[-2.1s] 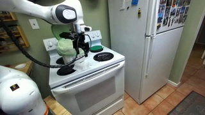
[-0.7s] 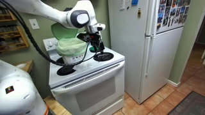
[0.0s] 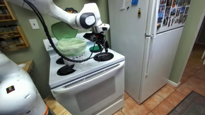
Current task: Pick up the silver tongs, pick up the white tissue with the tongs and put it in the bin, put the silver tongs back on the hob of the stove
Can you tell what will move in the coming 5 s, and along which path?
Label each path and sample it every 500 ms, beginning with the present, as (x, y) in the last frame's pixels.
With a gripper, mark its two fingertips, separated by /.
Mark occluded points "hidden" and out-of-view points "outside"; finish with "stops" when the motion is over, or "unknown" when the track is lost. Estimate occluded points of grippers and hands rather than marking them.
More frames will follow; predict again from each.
silver tongs with black tips: (102, 57) (102, 57) (102, 57) (102, 57) (102, 57) (102, 57) (102, 57) (102, 56) (102, 56) (101, 55) (97, 55)
gripper: (107, 52)/(101, 49) (108, 51)/(103, 47) (108, 53)/(103, 50) (108, 53)/(103, 50) (108, 53)/(103, 50) (105, 55)/(101, 52) (105, 57)/(101, 54) (105, 57)/(101, 55) (104, 56)/(102, 55) (102, 57)/(101, 56) (98, 56)/(97, 55)

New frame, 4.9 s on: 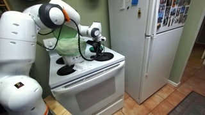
silver tongs with black tips: (98, 55) (96, 58) (96, 58) (96, 59) (95, 60) (95, 60) (94, 60) (92, 61) (92, 61) (91, 61) (90, 57)
gripper: (99, 56)/(97, 55) (97, 59)/(96, 58) (97, 59)/(96, 58) (97, 59)/(95, 58) (98, 60)/(94, 58) (98, 60)/(94, 59) (98, 60)/(93, 59) (96, 61)/(91, 60) (93, 62)/(91, 61) (92, 62)/(90, 61) (91, 58)/(89, 58)

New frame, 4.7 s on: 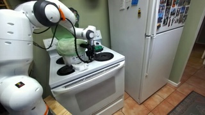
silver tongs with black tips: (90, 60) (89, 55) (89, 50) (89, 44) (88, 43) (87, 32) (86, 24) (86, 27) (86, 32) (85, 32) (83, 33)
white tissue: (80, 66) (79, 65) (79, 62) (79, 58) (79, 57) (75, 44) (73, 35) (75, 36) (76, 39) (74, 40) (73, 41)
gripper: (91, 61)/(90, 60) (91, 57)/(89, 57) (91, 55)/(90, 55) (90, 46)/(89, 46) (90, 45)/(89, 44) (87, 32)/(86, 31) (87, 25)/(86, 24) (86, 30)/(86, 28) (87, 34)/(87, 32) (85, 35)/(85, 33) (84, 34)/(83, 33)

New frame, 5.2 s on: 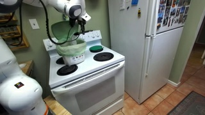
silver tongs with black tips: (83, 33) (84, 33) (86, 35) (90, 43) (92, 49) (94, 55) (97, 59) (100, 61) stops
gripper: (84, 34)/(84, 33) (84, 34)/(84, 33) (87, 36)/(87, 34) (91, 46)/(90, 45) (94, 55)/(93, 54) (95, 56)/(94, 55) (99, 62)/(98, 60) (100, 63)/(100, 62) (102, 63)/(100, 59) (103, 60)/(101, 56) (101, 48)/(99, 44)

